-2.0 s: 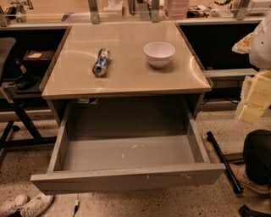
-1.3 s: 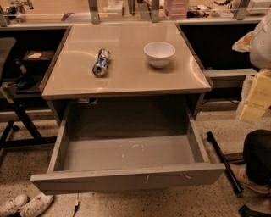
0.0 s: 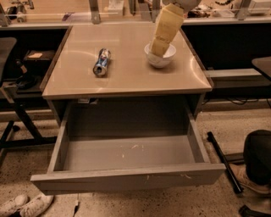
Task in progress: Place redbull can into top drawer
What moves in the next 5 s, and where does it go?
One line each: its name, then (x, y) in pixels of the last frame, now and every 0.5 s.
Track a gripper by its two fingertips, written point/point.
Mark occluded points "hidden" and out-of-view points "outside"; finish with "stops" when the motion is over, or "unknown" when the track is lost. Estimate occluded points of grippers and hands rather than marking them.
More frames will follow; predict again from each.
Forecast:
robot gripper with yellow fingers: (154, 60)/(163, 8) (142, 60)/(159, 12) (115, 55)/(141, 15) (112, 55)/(140, 17) (110, 55)/(141, 22) (106, 54)/(140, 27) (105, 53)/(141, 29) (98, 52)/(134, 34) (86, 54)/(124, 42) (84, 56)/(121, 45) (83, 60)/(119, 50)

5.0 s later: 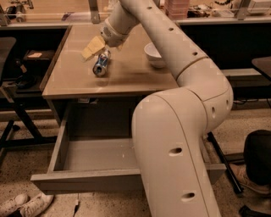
blue and silver Red Bull can: (102, 62) (101, 64) (99, 64) (95, 63) (91, 64) (94, 63) (104, 71) (104, 69) (106, 69) (108, 85) (110, 101)
robot gripper with yellow fingers: (83, 60)/(119, 50) (77, 66)/(113, 58) (80, 68)/(107, 61) (87, 69)/(102, 62) (90, 70)/(97, 63) (93, 69)/(100, 62) (103, 79)/(110, 70) (103, 77)/(109, 68) (104, 77)/(111, 67) (105, 94)/(113, 83) (107, 109)/(114, 99)

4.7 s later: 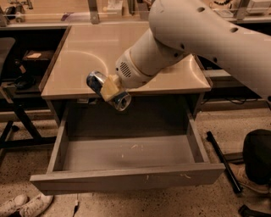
blue and silver Red Bull can: (109, 91) (110, 107) (111, 122) (111, 131) (112, 140) (112, 144) (112, 146) (112, 147) (112, 149) (111, 151) (111, 152)
robot gripper with yellow fingers: (106, 99)/(113, 89) (107, 114)/(114, 104) (108, 130)/(115, 120) (109, 138)/(115, 129) (109, 147)/(116, 137) (109, 151)/(116, 142) (109, 153)/(116, 144) (109, 154)/(116, 145) (104, 153)/(124, 146) (97, 153)/(135, 148) (93, 152)/(138, 147)

